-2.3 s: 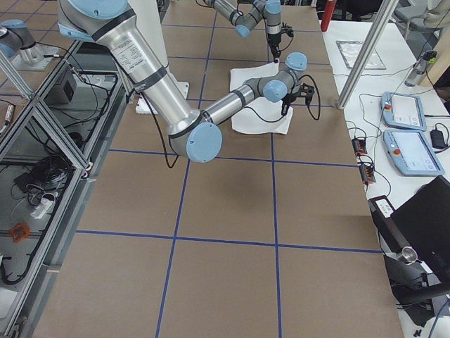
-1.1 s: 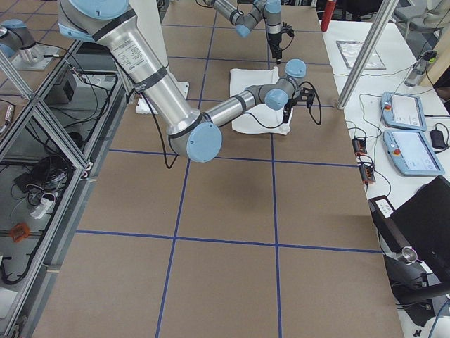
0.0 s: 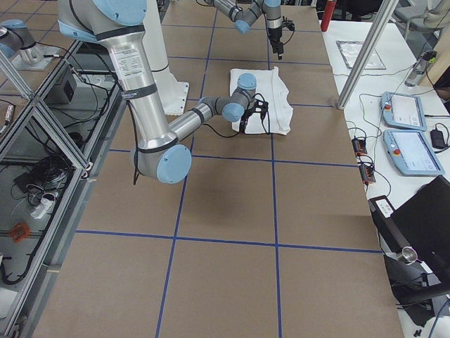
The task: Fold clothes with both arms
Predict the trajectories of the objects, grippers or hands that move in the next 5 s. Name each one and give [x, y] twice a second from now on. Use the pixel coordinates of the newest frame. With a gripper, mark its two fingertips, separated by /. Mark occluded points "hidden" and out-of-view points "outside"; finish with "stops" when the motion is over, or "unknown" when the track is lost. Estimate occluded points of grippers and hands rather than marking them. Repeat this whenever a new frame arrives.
white shirt: [260, 102] [260, 102] [260, 102] [260, 103] [254, 108] [242, 113] [228, 119] [213, 124] stops
robot's left gripper: [275, 54]/[279, 60] [275, 54]/[280, 60] [275, 54]/[280, 60] [275, 53]/[280, 59] [275, 53]/[280, 59] [275, 53]/[280, 58] [275, 52]/[280, 57] [275, 51]/[280, 57] [266, 56]/[270, 61] [238, 67]/[243, 72] [212, 80]/[219, 86]
robot's right gripper: [246, 119]/[242, 132] [237, 122]/[234, 135] [236, 123]/[233, 133] [236, 129]/[236, 129] [229, 132]/[229, 132] [208, 133]/[208, 133] [181, 132]/[181, 132] [165, 130]/[165, 131] [183, 114]/[182, 124] [213, 104]/[211, 121] [226, 101]/[224, 117]

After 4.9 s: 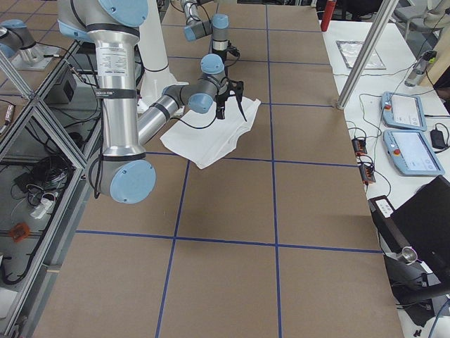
white shirt: [212, 125] [212, 125] [212, 125] [212, 124] [212, 124] [222, 118] [237, 111] [256, 104] [258, 104] [261, 104] [262, 104]
robot's left gripper: [216, 79]/[222, 84] [209, 84]/[215, 90] [211, 85]/[217, 91] [213, 87]/[217, 92] [217, 89]/[217, 89] [232, 82]/[232, 82] [258, 76]/[258, 76] [287, 78]/[287, 78] [298, 78]/[300, 79] [297, 68]/[302, 73] [281, 55]/[284, 60]
robot's right gripper: [225, 101]/[223, 118] [227, 100]/[225, 117] [227, 100]/[225, 116] [227, 100]/[225, 116] [227, 100]/[226, 117] [228, 100]/[226, 117] [228, 100]/[226, 116] [228, 98]/[227, 115] [229, 99]/[227, 115] [232, 100]/[230, 116] [234, 99]/[235, 113]

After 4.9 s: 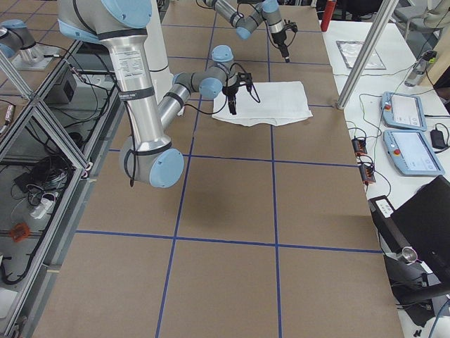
robot's left gripper: [284, 58]/[288, 63] [267, 45]/[270, 49] [262, 43]/[264, 48] [259, 46]/[261, 51] [258, 47]/[260, 52] [257, 50]/[259, 55] [256, 51]/[258, 55] [255, 52]/[257, 57] [248, 57]/[250, 62] [224, 74]/[229, 78] [215, 81]/[220, 86]
robot's right gripper: [234, 100]/[234, 114] [231, 101]/[234, 112] [227, 106]/[231, 116] [225, 111]/[229, 120] [224, 114]/[228, 124] [226, 116]/[231, 125] [228, 121]/[233, 131] [228, 127]/[233, 136] [232, 112]/[237, 123] [233, 103]/[235, 116] [232, 101]/[234, 114]

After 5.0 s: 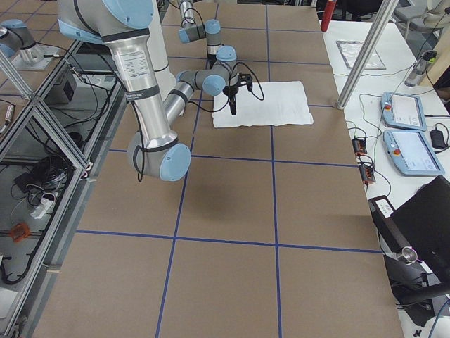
robot's right gripper: [232, 101]/[234, 114] [232, 101]/[234, 114] [232, 101]/[234, 114] [232, 101]/[234, 114] [233, 101]/[234, 114] [228, 100]/[223, 113] [227, 103]/[218, 114] [224, 106]/[213, 115] [220, 109]/[210, 118] stops

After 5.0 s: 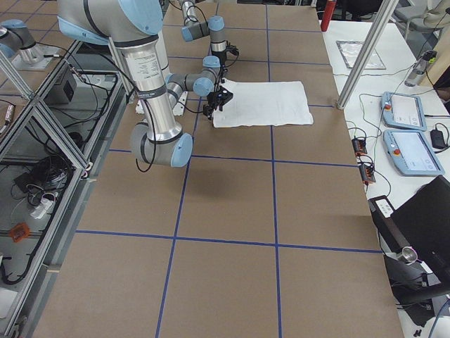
white shirt: [262, 104] [262, 104] [262, 104] [261, 104] [261, 104] [260, 103] [249, 101] [239, 100] [229, 98] [232, 98] [235, 98]
robot's left gripper: [223, 83]/[223, 83] [223, 83]/[223, 83] [223, 83]/[223, 83] [223, 83]/[223, 83] [224, 83]/[224, 83] [224, 83]/[224, 83] [223, 82]/[224, 82] [215, 73]/[215, 74] [195, 61]/[195, 61] [196, 57]/[196, 58] [217, 57]/[217, 58]
robot's right gripper: [220, 111]/[210, 119] [220, 111]/[210, 119] [220, 111]/[209, 120] [218, 112]/[209, 120] [216, 112]/[210, 117] [214, 114]/[213, 114] [215, 108]/[214, 109] [207, 96]/[206, 96] [191, 86]/[190, 87] [198, 85]/[197, 86] [217, 86]/[217, 87]

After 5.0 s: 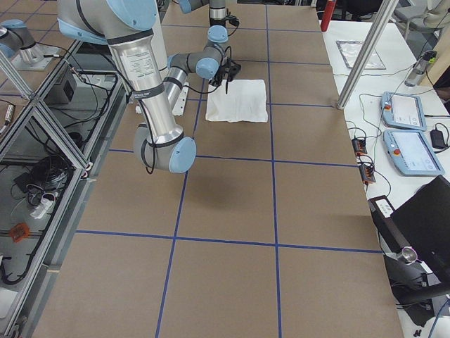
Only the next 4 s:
white shirt: [235, 98] [238, 98] [241, 98] [243, 98] stops
robot's left gripper: [218, 57]/[218, 58] [234, 60]/[234, 60] [244, 63]/[244, 63] [250, 68]/[250, 68] [252, 69]/[252, 69] [253, 69]/[253, 69] [257, 63]/[262, 66] [259, 58]/[266, 63] [265, 42]/[268, 48]
robot's right gripper: [219, 87]/[218, 88] [234, 87]/[233, 87] [246, 88]/[246, 89] [252, 91]/[251, 92] [253, 92]/[252, 93] [254, 94]/[253, 95] [261, 91]/[256, 97] [266, 89]/[258, 101] [280, 108]/[278, 122]

